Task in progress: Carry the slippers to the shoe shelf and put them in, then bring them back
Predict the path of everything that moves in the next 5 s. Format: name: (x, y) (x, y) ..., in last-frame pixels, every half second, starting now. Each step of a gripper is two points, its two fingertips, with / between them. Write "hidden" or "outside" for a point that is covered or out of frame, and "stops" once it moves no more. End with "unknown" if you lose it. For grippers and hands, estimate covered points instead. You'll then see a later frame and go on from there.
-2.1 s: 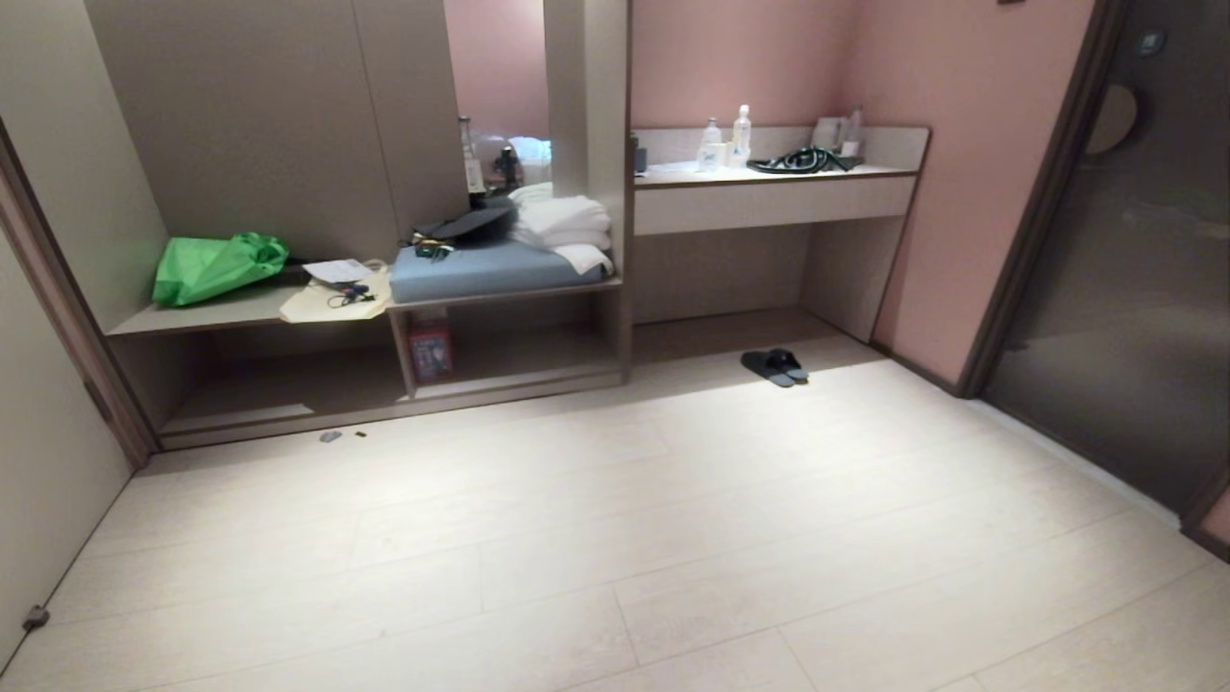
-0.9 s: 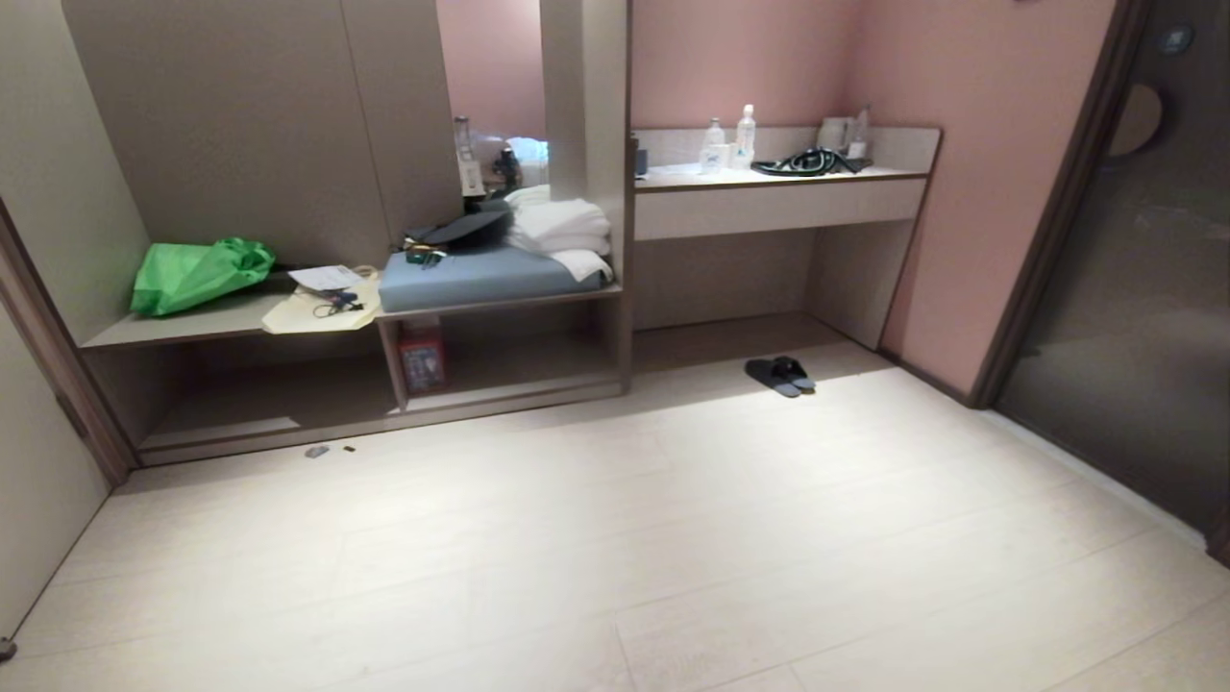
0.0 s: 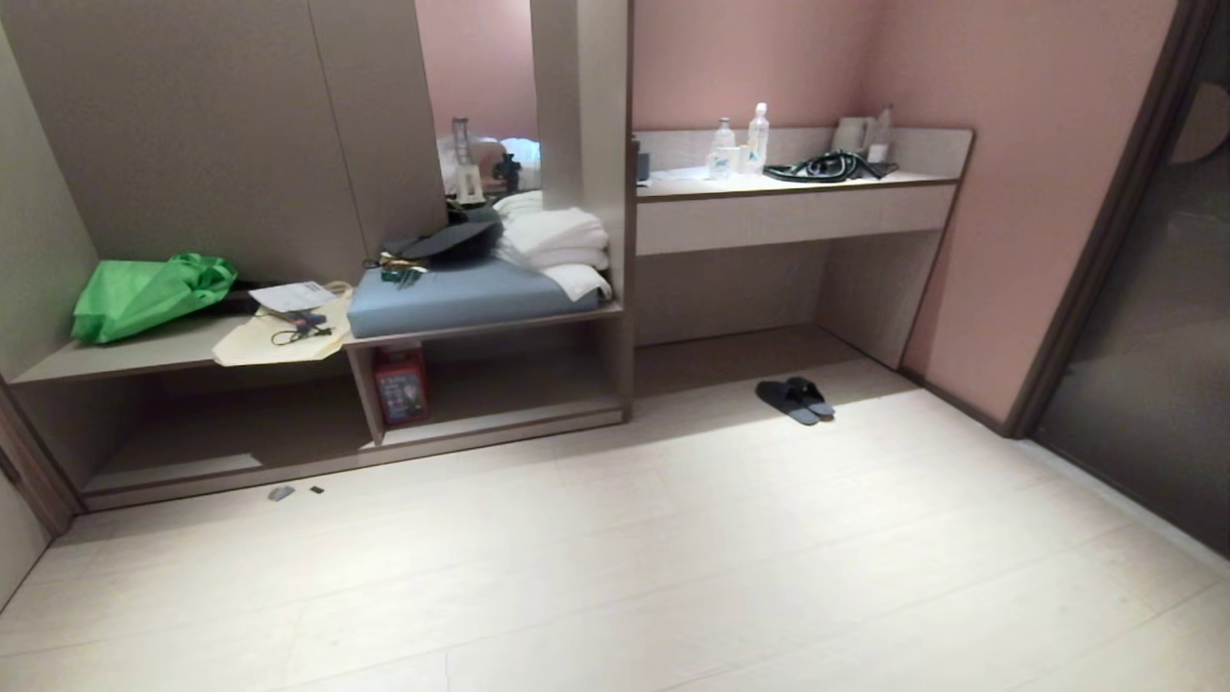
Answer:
pair of dark grey slippers: (794, 400) (806, 414) (827, 434) (966, 499) (1025, 540) (1059, 572) (1090, 604) (1103, 621) (1098, 620) (1076, 622) (1039, 628)

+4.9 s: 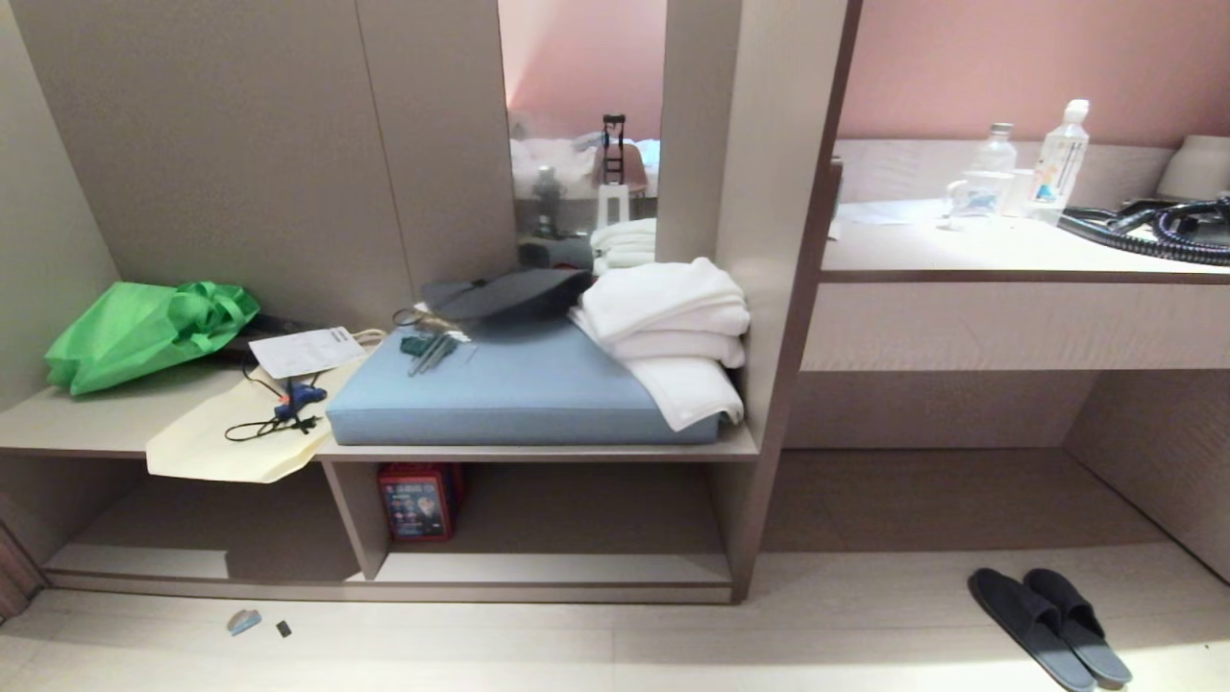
pair of dark grey slippers: (1049, 627) (1009, 633) (969, 639) (925, 643) (882, 646) (838, 648) (806, 647) (794, 639) (787, 623) (789, 594) (792, 565)

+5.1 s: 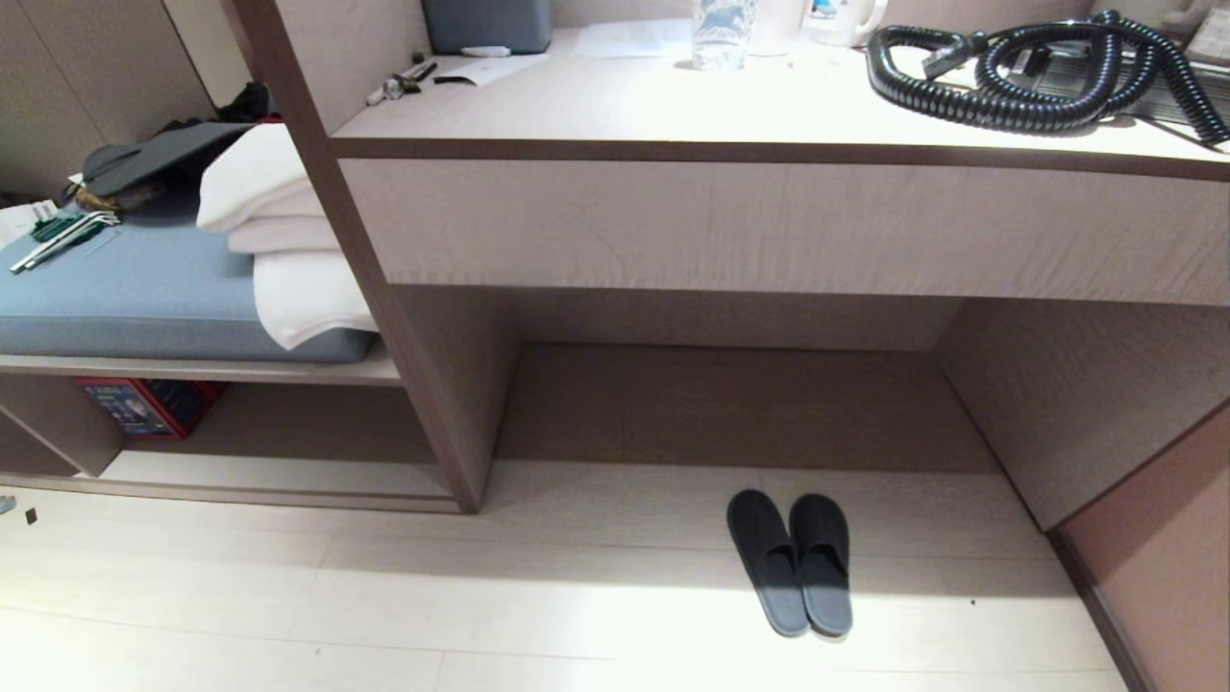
pair of dark grey slippers: (792, 561) (797, 534) (804, 507) (815, 480) (826, 454) (839, 428) (860, 403) (885, 377) (910, 351) (942, 328) (976, 306)

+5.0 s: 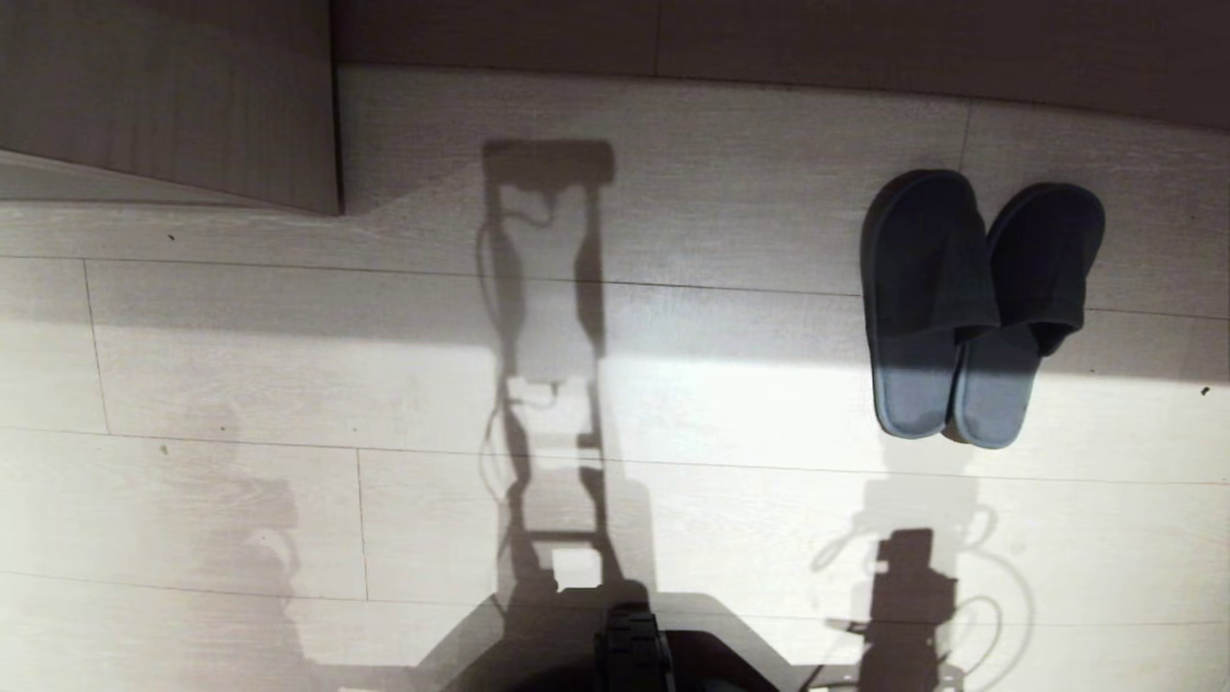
pair of dark grey slippers: (976, 306) (976, 306) (976, 306) (976, 306) (976, 306) (976, 306) (976, 306) (979, 298) (983, 289) (997, 271) (1014, 259)
robot's right gripper: outside outside outside (1069, 473)/(1072, 472) (946, 412)/(996, 403) (944, 362)/(1030, 346) (938, 357)/(1037, 342) (930, 329)/(1030, 323) (933, 285)/(1035, 284) (952, 263)/(1003, 264) (969, 251)/(993, 251)

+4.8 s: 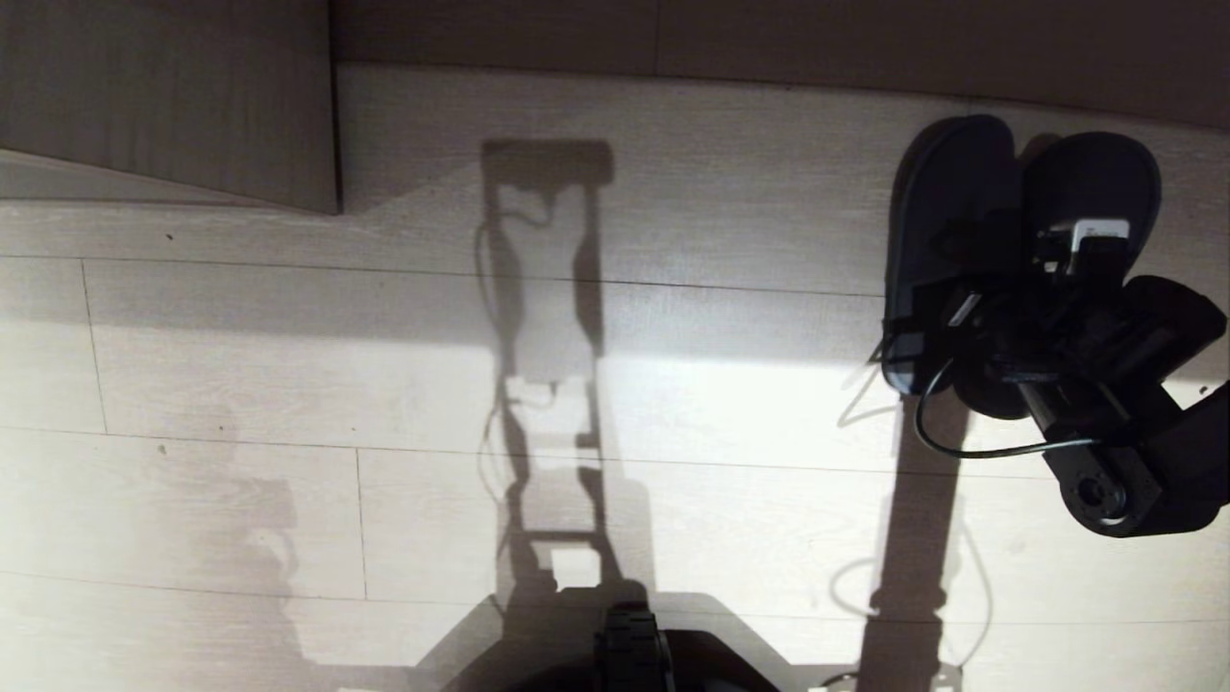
pair of dark grey slippers: (1011, 261) (1020, 254) (1059, 280) (1113, 322) hidden hidden hidden hidden (1207, 688) stops
robot's right gripper: (965, 255)/(990, 255) (996, 241)/(1000, 241) (1033, 240)/(1038, 240) (1080, 285)/(1084, 285) (1228, 341)/outside outside outside outside outside stops

